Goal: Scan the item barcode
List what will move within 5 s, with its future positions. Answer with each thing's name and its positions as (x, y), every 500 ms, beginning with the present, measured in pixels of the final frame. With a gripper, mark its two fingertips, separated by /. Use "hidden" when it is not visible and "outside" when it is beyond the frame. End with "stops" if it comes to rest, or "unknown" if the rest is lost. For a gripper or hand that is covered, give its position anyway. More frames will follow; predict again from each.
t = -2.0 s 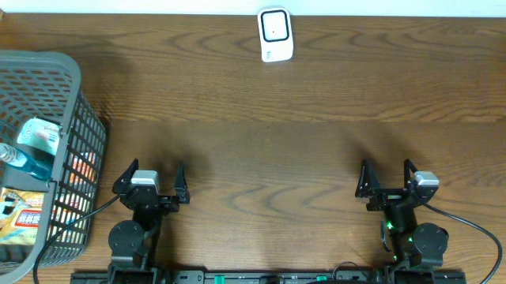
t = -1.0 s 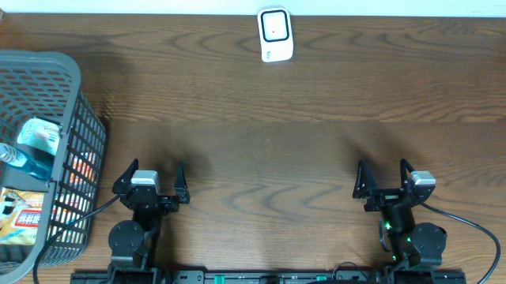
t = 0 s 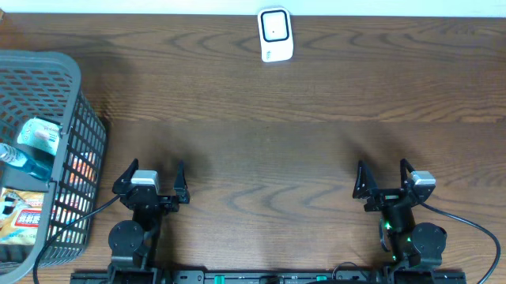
robot's left gripper: (139, 160)/(181, 162) (139, 160)/(181, 162) (139, 160)/(181, 162) (139, 160)/(181, 162) (159, 158)/(198, 168) (152, 145)/(195, 159) (167, 129)/(208, 145) (60, 90)/(116, 69) outside outside outside/(20, 133)

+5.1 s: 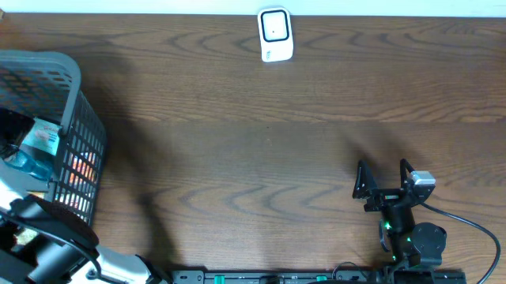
blue mouthwash bottle: (24, 161) (25, 161) (26, 161) (27, 159) (17, 150) (7, 106) (93, 86) (193, 103) (259, 117) (276, 123) (283, 126)
robot's left gripper: outside/(24, 133) outside/(24, 137) (8, 177)/(30, 141) (19, 163)/(29, 148) (19, 163)/(27, 149) outside (92, 95)/(102, 83) (190, 103)/(205, 97) (248, 116)/(262, 119) (264, 121)/(275, 131) (267, 128)/(279, 140)

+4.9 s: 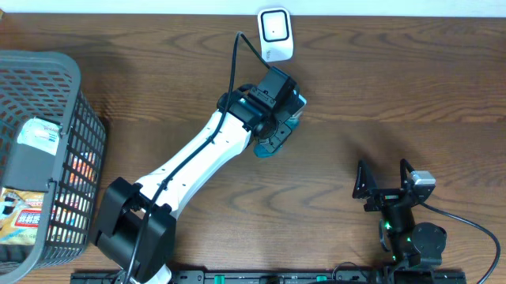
blue mouthwash bottle: (281, 126) (291, 126) (300, 127) (308, 127) stops
yellow snack bag: (38, 218) (38, 218) (38, 218) (38, 218) (38, 218) (38, 218) (37, 218) (31, 211) (46, 191) (97, 164) (149, 137)
robot's left gripper: (268, 125)/(280, 138) (267, 129)/(279, 141) (248, 116)/(276, 139) (47, 88)/(98, 62) outside (24, 231)/(37, 196) (33, 229)/(42, 200) (37, 226)/(37, 224) outside outside (142, 89)/(144, 88)

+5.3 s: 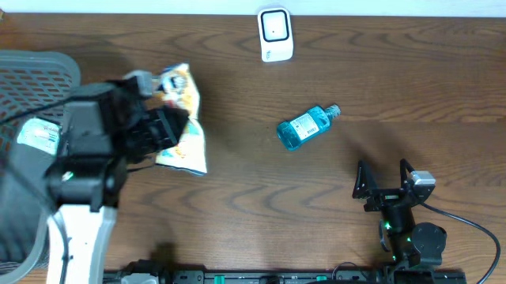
yellow snack bag: (179, 121) (212, 128) (245, 136) (265, 140) stops
robot's left gripper: (188, 116)/(190, 115) (255, 125)/(257, 125) (274, 136)/(276, 137) (255, 130)/(286, 136) (239, 100)/(281, 107) (132, 86)/(191, 77) outside/(35, 54) outside outside outside/(9, 121) (24, 154)/(42, 119)

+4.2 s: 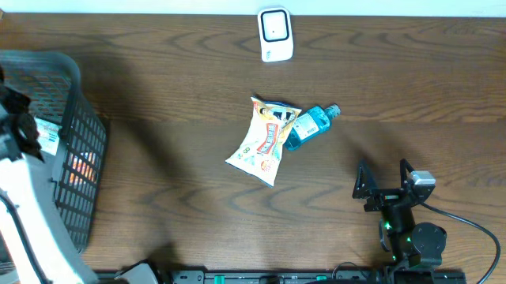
light teal wipes packet: (40, 136) (40, 136) (40, 136) (40, 137) (42, 140) (43, 141) (40, 145) (2, 126) (36, 88) (162, 97) (214, 127)
robot's left gripper: outside (2, 156)/(18, 117) (31, 155)/(48, 121) (33, 152)/(50, 120) (33, 150)/(54, 121) (40, 146)/(51, 133) (43, 154)/(53, 142) outside (34, 92)/(42, 76) (164, 95)/(179, 87) (208, 123)/(222, 119)

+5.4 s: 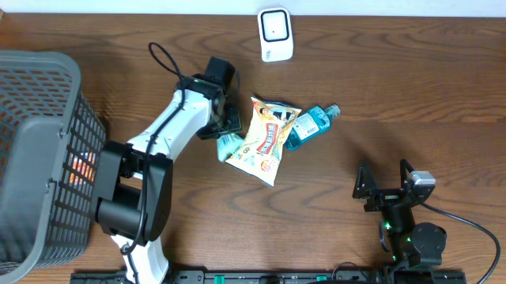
small orange packet: (81, 168) (81, 168) hidden (81, 168) (81, 168) (81, 168) (81, 168) (82, 168) (84, 168) (84, 169) (71, 159)
robot's left gripper: (215, 131)/(238, 127) (193, 96)/(228, 90) (43, 79)/(94, 43) outside (9, 175)/(16, 130) (55, 182)/(62, 143) (70, 187)/(78, 150) (79, 182)/(88, 146) (76, 184)/(86, 149) (77, 177)/(83, 156) (65, 168)/(70, 146)

